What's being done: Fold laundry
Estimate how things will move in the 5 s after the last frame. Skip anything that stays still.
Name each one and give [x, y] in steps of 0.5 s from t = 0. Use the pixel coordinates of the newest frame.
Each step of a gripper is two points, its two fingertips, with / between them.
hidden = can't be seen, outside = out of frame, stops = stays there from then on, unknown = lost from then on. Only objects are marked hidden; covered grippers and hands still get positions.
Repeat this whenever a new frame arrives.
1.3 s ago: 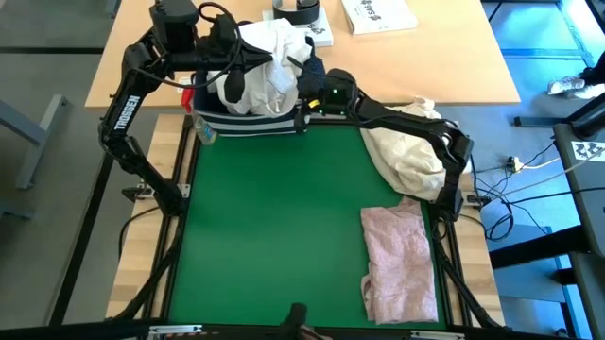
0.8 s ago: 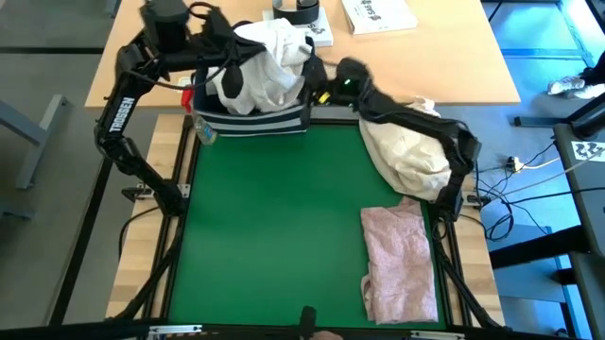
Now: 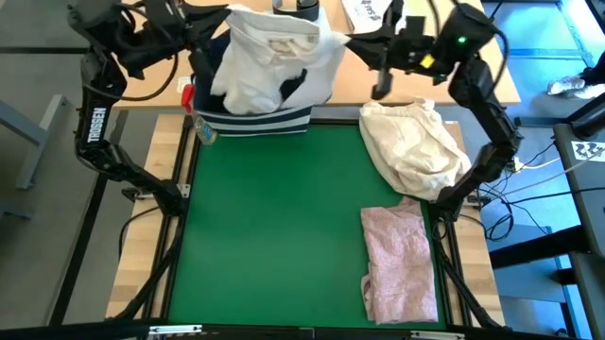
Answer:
white button-up shirt: [277, 57] [309, 94] [341, 132] [373, 170] [368, 168] [363, 167] [362, 167] [361, 168] [350, 169] [328, 173] [318, 212]
robot's left gripper: [229, 10]/[229, 10] [217, 49]/[217, 50] [157, 75]/[156, 75] [276, 131]/[275, 135] [302, 166]/[302, 180] [324, 183]/[325, 197] [326, 177]/[329, 190] [336, 192]/[336, 204] [344, 197]/[344, 200] [293, 175]/[293, 176] [237, 182]/[237, 182]
robot's right gripper: [344, 39]/[344, 39] [393, 83]/[393, 83] [492, 147]/[492, 146] [438, 153]/[437, 152] [419, 117]/[419, 116] [418, 120]/[418, 120] [417, 121]/[417, 121] [415, 123]/[415, 122] [406, 129]/[406, 128] [391, 152]/[391, 151] [413, 200]/[412, 200]

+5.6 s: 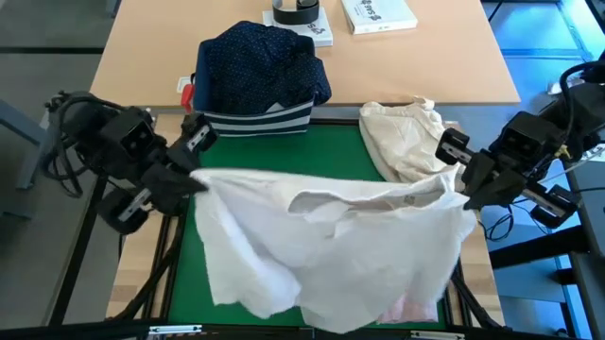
white button-up shirt: [331, 246] [320, 232] [309, 219] [298, 206] [298, 207] [298, 208] [298, 208] [296, 218] [293, 230] stops
robot's left gripper: [203, 183]/[202, 183] [233, 126]/[233, 126] [240, 154]/[240, 154] [246, 141]/[246, 141] [248, 151]/[252, 156] [260, 232]/[262, 238] [261, 277]/[261, 283] [218, 292]/[218, 299] [237, 292]/[237, 299] [221, 279]/[223, 285] [233, 275]/[234, 281]
robot's right gripper: [470, 211]/[469, 210] [390, 135]/[390, 135] [353, 155]/[353, 155] [345, 133]/[345, 133] [351, 140]/[357, 134] [327, 221]/[328, 211] [324, 275]/[324, 264] [355, 297]/[355, 287] [324, 296]/[325, 285] [364, 323]/[363, 313] [352, 332]/[352, 320]

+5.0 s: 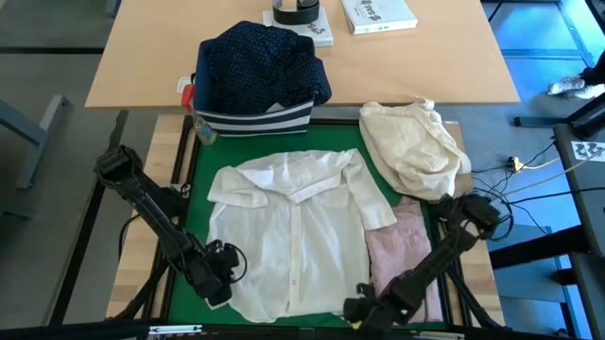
white button-up shirt: [293, 233] [293, 236] [293, 239] [293, 241] [291, 247] [289, 253] [289, 253] [289, 250] [288, 243] stops
robot's left gripper: [233, 275]/[234, 281] [235, 264]/[236, 271] [233, 262]/[234, 268] [233, 284]/[233, 291] [237, 273]/[238, 279] [240, 289]/[241, 295] [260, 232]/[263, 237] [263, 168]/[268, 170] [258, 168]/[261, 172] [248, 212]/[250, 216] [217, 224]/[221, 227]
robot's right gripper: [352, 332]/[352, 320] [350, 319]/[350, 318] [360, 332]/[360, 332] [343, 315]/[343, 305] [331, 257]/[334, 248] [329, 258]/[330, 248] [321, 218]/[323, 209] [317, 167]/[323, 161] [315, 183]/[320, 178] [326, 208]/[328, 201] [325, 207]/[328, 200]

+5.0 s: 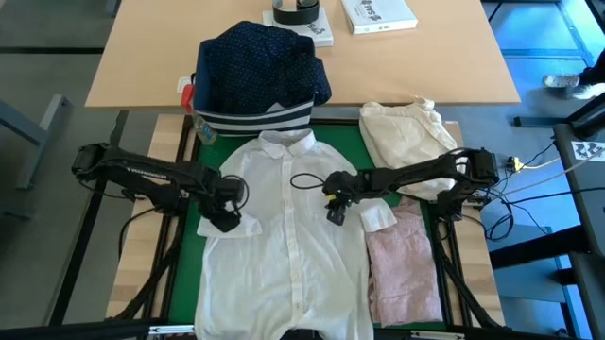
white button-up shirt: [288, 240] [288, 240] [288, 240] [288, 240] [288, 240] [288, 240] [285, 239] [274, 236] stops
robot's left gripper: [217, 224]/[221, 227] [203, 224]/[210, 229] [199, 220]/[205, 227] [198, 228]/[199, 230] [207, 227]/[207, 227] [268, 199]/[268, 199] [258, 195]/[258, 195] [239, 184]/[239, 184] [240, 185]/[240, 185] stops
robot's right gripper: [325, 207]/[328, 200] [322, 207]/[324, 200] [320, 207]/[323, 199] [319, 207]/[322, 199] [323, 206]/[325, 198] [356, 190]/[360, 182] [367, 189]/[371, 182] [345, 190]/[348, 183] [351, 178]/[354, 170] [364, 166]/[367, 159] [347, 197]/[348, 190]

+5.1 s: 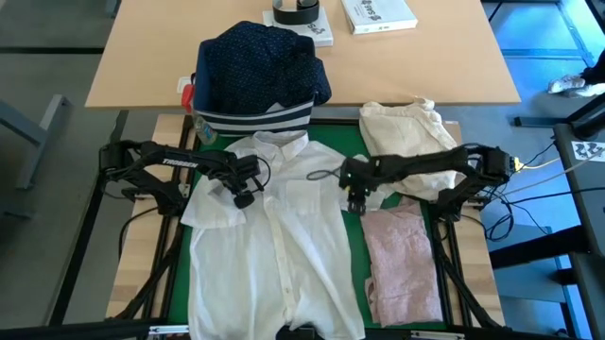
robot's left gripper: [242, 190]/[242, 190] [239, 198]/[239, 198] [245, 174]/[245, 174] [237, 174]/[237, 174] [233, 167]/[233, 167] [242, 178]/[243, 179] [214, 217]/[217, 223] [212, 223]/[214, 230] [215, 222]/[215, 225] [222, 217]/[222, 218] [270, 185]/[270, 185]
robot's right gripper: [348, 201]/[350, 193] [364, 216]/[366, 209] [333, 179]/[337, 172] [325, 173]/[330, 168] [329, 151]/[335, 146] [316, 163]/[320, 156] [312, 191]/[315, 182] [312, 190]/[314, 181] [312, 190]/[314, 182] [312, 190]/[314, 181] [301, 182]/[304, 173]

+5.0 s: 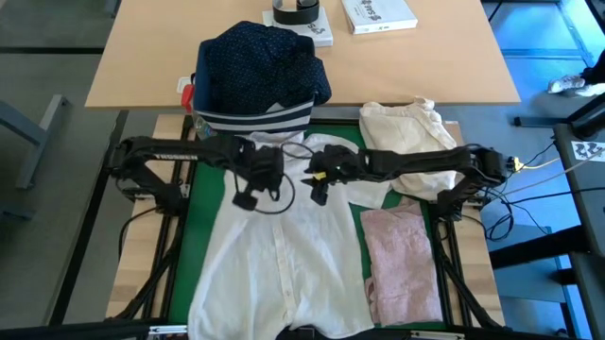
white button-up shirt: [286, 234] [289, 234] [290, 234] [290, 234] [290, 234] [290, 234] [291, 234] [292, 234] [297, 234] stops
robot's left gripper: [270, 185]/[270, 185] [287, 182]/[287, 182] [292, 181]/[292, 181] [290, 178]/[288, 182] [274, 195]/[272, 204] [275, 199]/[274, 207] [279, 195]/[279, 197] [286, 164]/[286, 164] [303, 150]/[303, 150] [304, 161]/[305, 166] [310, 156]/[311, 164]
robot's right gripper: [301, 182]/[304, 173] [292, 184]/[299, 174] [288, 188]/[294, 179] [293, 186]/[293, 185] [293, 186]/[293, 185] [293, 186]/[293, 185] [293, 185]/[293, 185] [305, 188]/[305, 188] [319, 187]/[320, 187] [326, 182]/[327, 182] [330, 179]/[331, 178]

